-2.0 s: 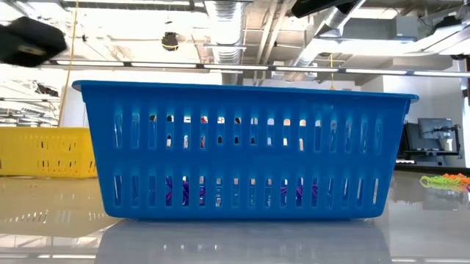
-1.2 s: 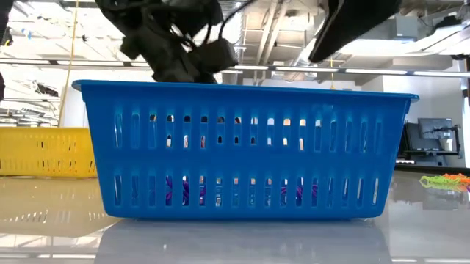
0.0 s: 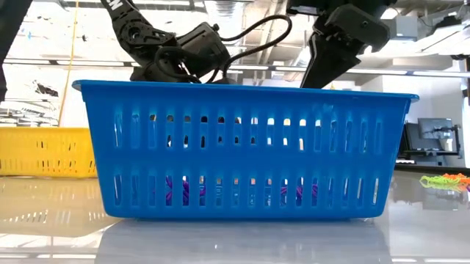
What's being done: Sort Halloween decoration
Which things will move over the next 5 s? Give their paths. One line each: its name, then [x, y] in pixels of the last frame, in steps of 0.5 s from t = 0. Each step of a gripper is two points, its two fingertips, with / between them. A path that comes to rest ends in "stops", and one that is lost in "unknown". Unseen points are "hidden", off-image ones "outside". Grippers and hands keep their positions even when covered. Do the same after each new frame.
purple toy spider: hidden hidden [201, 18] hidden hidden [215, 193] stops
robot's left gripper: [220, 185]/[220, 186] [221, 125]/[221, 125] [196, 39]/[196, 39] [204, 29]/[198, 26] [244, 66]/[231, 60] [264, 144]/[263, 145] [276, 171]/[276, 175] [261, 185]/[261, 187] [274, 129]/[274, 129] [265, 104]/[265, 104] [259, 110]/[261, 109]

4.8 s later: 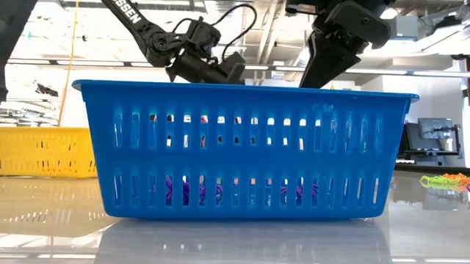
robot's left gripper: [262, 108]/[262, 107] [251, 100]/[253, 97] [173, 94]/[172, 93] [145, 152]/[144, 154] [149, 167]/[148, 170] [147, 168]/[147, 168] [161, 141]/[161, 141] [181, 132]/[181, 132] [171, 158]/[172, 160] [169, 167]/[170, 169] [176, 166]/[176, 166]

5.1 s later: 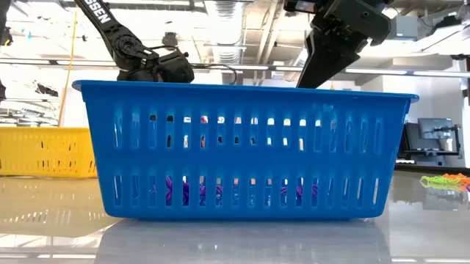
robot's left gripper: [182, 163]/[182, 163] [232, 118]/[232, 118] [250, 129]/[251, 129] [246, 127]/[249, 125] [212, 113]/[211, 110] [249, 133]/[246, 132] [257, 158]/[253, 161] [255, 179]/[248, 185] [243, 187]/[241, 189] [247, 123]/[247, 123] [175, 89]/[175, 89]

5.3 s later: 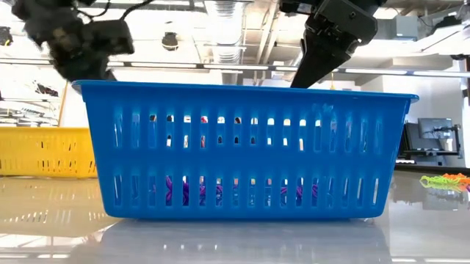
green plastic toy: [438, 180] [438, 180] [438, 180] [438, 180] [438, 180] [438, 180] [438, 180] [432, 180] [391, 179] stops
robot's left gripper: [117, 110]/[117, 110] [112, 121]/[110, 118] [136, 66]/[128, 51] [219, 69]/[214, 62] [236, 66]/[232, 61] [198, 34]/[193, 27] [197, 45]/[192, 39] [197, 46]/[192, 40] [196, 48]/[191, 42] stops
robot's right gripper: [291, 99]/[291, 98] [287, 99]/[287, 98] [287, 99]/[287, 98] [331, 115]/[329, 111] [418, 95]/[414, 98] [425, 150]/[431, 153] [436, 187]/[448, 187] [441, 196]/[446, 196] [379, 160]/[380, 161] [376, 162]/[381, 162] [390, 181]/[401, 176]

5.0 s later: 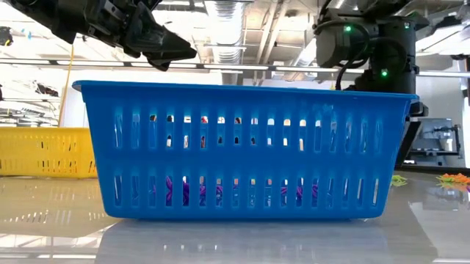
robot's right gripper: [390, 181]/[401, 176] [393, 192]/[404, 187] [396, 192]/[401, 189] [367, 161]/[371, 162] [390, 169]/[394, 168] [391, 187]/[398, 184] [393, 190]/[398, 189] [394, 190]/[398, 189] [393, 196]/[397, 195] [384, 186]/[386, 185] [342, 156]/[345, 157]

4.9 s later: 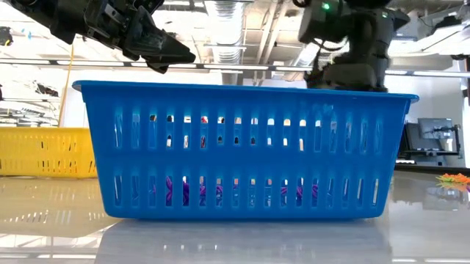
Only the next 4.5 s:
robot's right gripper: [349, 161]/[352, 162] [366, 165]/[370, 166] [372, 180]/[376, 180] [372, 180]/[376, 180] [366, 179]/[377, 180] [375, 194]/[388, 193] [372, 194]/[386, 193] [374, 193]/[380, 194] [375, 193]/[377, 193] [352, 176]/[354, 176]

